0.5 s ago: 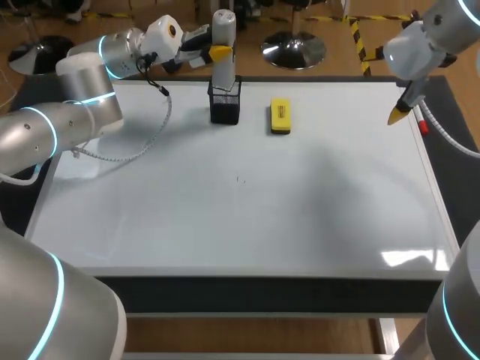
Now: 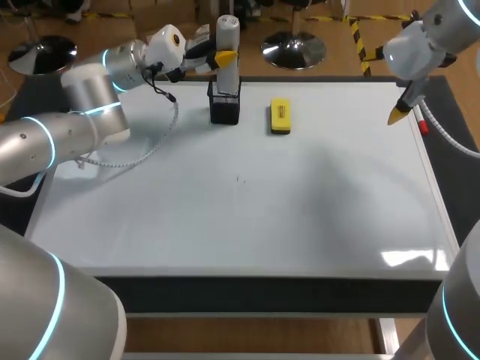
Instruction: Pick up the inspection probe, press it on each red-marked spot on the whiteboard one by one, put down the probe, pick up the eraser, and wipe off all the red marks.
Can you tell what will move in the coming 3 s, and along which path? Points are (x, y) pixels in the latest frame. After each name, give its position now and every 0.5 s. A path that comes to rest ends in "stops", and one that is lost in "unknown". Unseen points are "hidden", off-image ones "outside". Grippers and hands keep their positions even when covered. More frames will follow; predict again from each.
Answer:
gray inspection probe: (227, 57) (226, 60) (225, 64) (226, 69) (227, 70) (227, 75) (227, 79)
robot's left gripper: (233, 42) (230, 43) (230, 48) (229, 53) (233, 52) (233, 57) (235, 59)

